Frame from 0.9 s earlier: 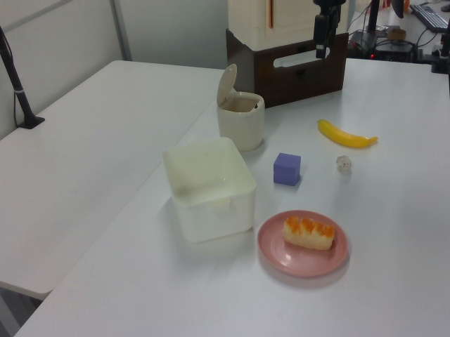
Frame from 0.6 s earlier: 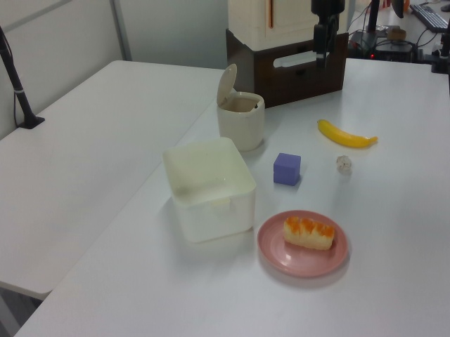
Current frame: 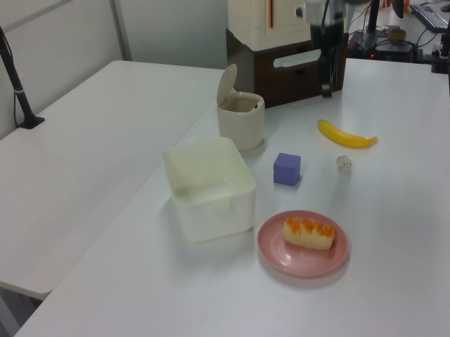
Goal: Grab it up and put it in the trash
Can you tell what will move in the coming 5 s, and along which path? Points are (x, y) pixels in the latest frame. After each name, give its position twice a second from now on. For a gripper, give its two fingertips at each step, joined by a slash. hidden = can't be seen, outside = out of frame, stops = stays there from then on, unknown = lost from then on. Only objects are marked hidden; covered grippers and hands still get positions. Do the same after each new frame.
crumpled white paper ball: (344, 164) (344, 164) (344, 164) (344, 164) (318, 123) (280, 96) (256, 79) (254, 79) stops
gripper: (332, 83)/(327, 97) (338, 140)/(338, 158) (344, 151)/(347, 169) (344, 161)/(345, 170) (313, 103)/(314, 106) (272, 78)/(271, 81) (256, 76)/(254, 79) stops

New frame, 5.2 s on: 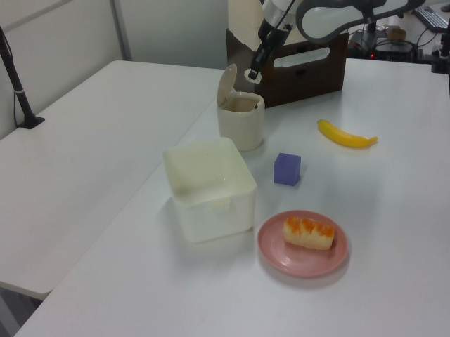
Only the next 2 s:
crumpled white paper ball: (253, 77) (251, 94) hidden hidden hidden
gripper: (255, 74)/(252, 77) (254, 71)/(250, 76) (252, 72)/(251, 74) (264, 74)/(258, 82) (315, 56)/(304, 71)

